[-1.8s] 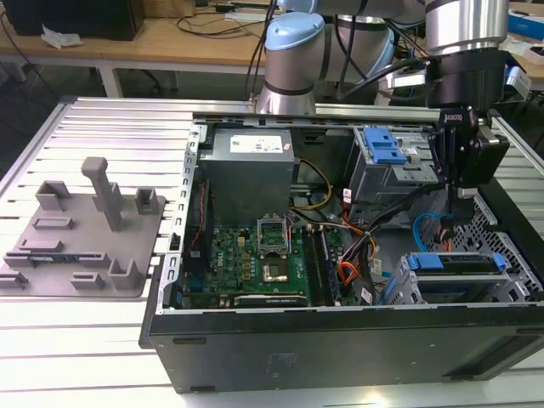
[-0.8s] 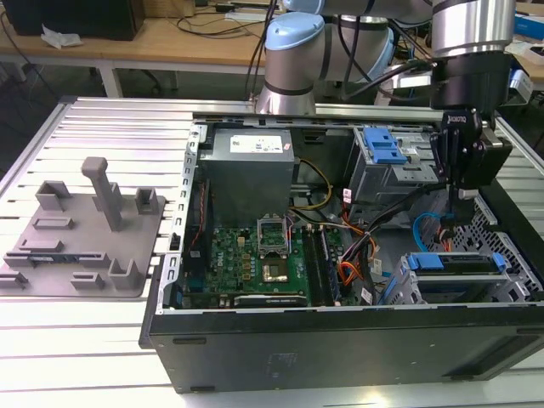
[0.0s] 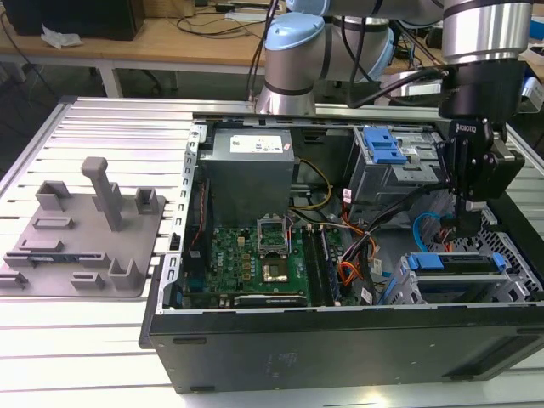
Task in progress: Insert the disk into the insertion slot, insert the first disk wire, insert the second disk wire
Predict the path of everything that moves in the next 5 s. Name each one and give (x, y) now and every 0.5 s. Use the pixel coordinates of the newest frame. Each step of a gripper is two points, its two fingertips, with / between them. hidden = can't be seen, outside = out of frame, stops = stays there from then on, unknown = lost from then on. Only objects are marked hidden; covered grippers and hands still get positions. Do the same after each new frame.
gripper: (466, 227)/(469, 229) (463, 226)/(466, 229) (458, 223)/(460, 225) (462, 218)/(464, 221) (457, 212)/(459, 215) (456, 211)/(459, 214) (462, 220)/(464, 224) (467, 227)/(469, 231) (473, 231)/(476, 235) (471, 225)/(473, 229) (470, 224)/(472, 229)

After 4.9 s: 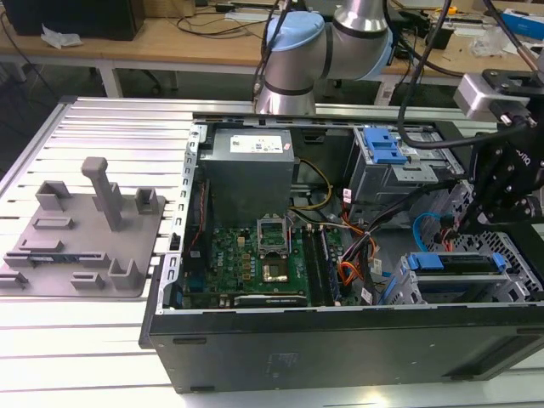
gripper: (470, 224)/(472, 229) (475, 226)/(477, 230) (474, 230)/(476, 234) (476, 235)/(478, 240) (478, 239)/(481, 244) (479, 239)/(481, 244) (480, 240)/(482, 244) (479, 241)/(482, 246) (479, 241)/(482, 246) (481, 240)/(483, 245) (484, 241)/(486, 246)

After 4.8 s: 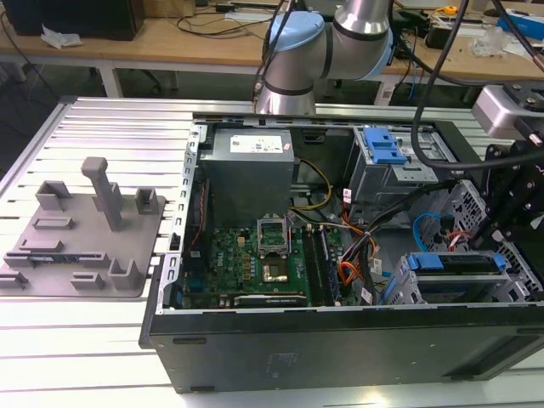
gripper: (483, 240)/(486, 245) (484, 242)/(487, 247) (483, 243)/(486, 248) (482, 244)/(485, 249) (482, 244)/(484, 249) (481, 245)/(483, 250) (480, 246)/(483, 251) (479, 247)/(482, 251) stops

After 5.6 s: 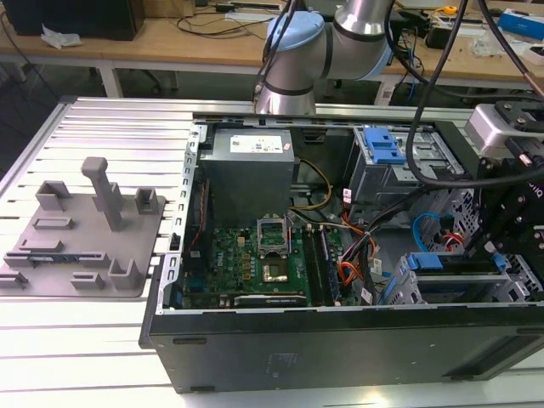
gripper: (476, 251)/(478, 255) (474, 252)/(477, 257) (479, 233)/(489, 252) (485, 221)/(496, 240) (485, 222)/(496, 240) (485, 222)/(497, 240) (485, 222)/(497, 241) (485, 222)/(497, 241) (485, 222)/(497, 241) (482, 217)/(494, 234) (476, 212)/(489, 228)

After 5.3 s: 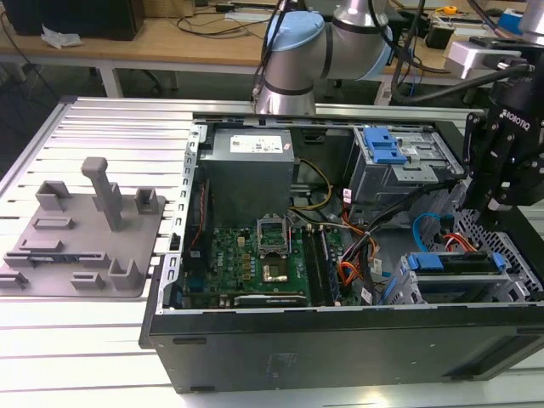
gripper: (471, 209)/(484, 223) (473, 211)/(488, 225) (472, 207)/(487, 220) (464, 204)/(479, 216) (447, 203)/(461, 215) (453, 210)/(469, 221) (447, 211)/(463, 222) (443, 212)/(458, 223) (442, 213)/(457, 224) (440, 215)/(455, 226) (438, 216)/(453, 227)

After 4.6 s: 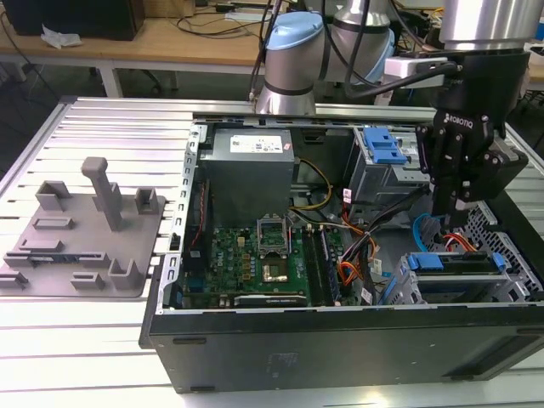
gripper: (440, 215)/(455, 226) (439, 216)/(453, 227) (441, 219)/(451, 226) (442, 221)/(449, 226) (442, 221)/(446, 223) (442, 220)/(446, 222) (441, 219)/(444, 222) (444, 228)/(447, 230) (435, 218)/(438, 221) (428, 209)/(431, 212) (425, 203)/(427, 207)

